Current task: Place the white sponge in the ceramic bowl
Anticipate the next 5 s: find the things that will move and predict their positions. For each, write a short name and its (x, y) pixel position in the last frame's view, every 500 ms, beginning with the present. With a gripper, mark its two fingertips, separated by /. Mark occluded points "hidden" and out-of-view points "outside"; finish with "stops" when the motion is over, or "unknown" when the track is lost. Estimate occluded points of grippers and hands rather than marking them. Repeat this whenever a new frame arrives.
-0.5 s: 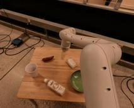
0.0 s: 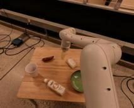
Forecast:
white sponge: (71, 63) (71, 63) (71, 63) (71, 63) (71, 63) (71, 63) (71, 63) (71, 63) (72, 63) (73, 62) (74, 61)
robot's right gripper: (62, 60)/(65, 50) (62, 60)/(65, 50) (62, 60)/(65, 50) (62, 60)/(65, 50) (65, 62)/(68, 53) (66, 66)/(71, 57) (67, 66)/(72, 58) (68, 66)/(72, 60) (69, 64)/(70, 63) (70, 62)/(71, 62) (72, 61)/(73, 60)

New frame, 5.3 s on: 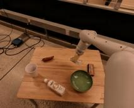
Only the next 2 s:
white sponge: (76, 61) (79, 66) (80, 69) (81, 73) (82, 76)
robot's right gripper: (74, 61)/(74, 60) (77, 65)/(77, 65) (77, 71)/(78, 69) (78, 77)/(82, 70) (78, 78)/(82, 69)

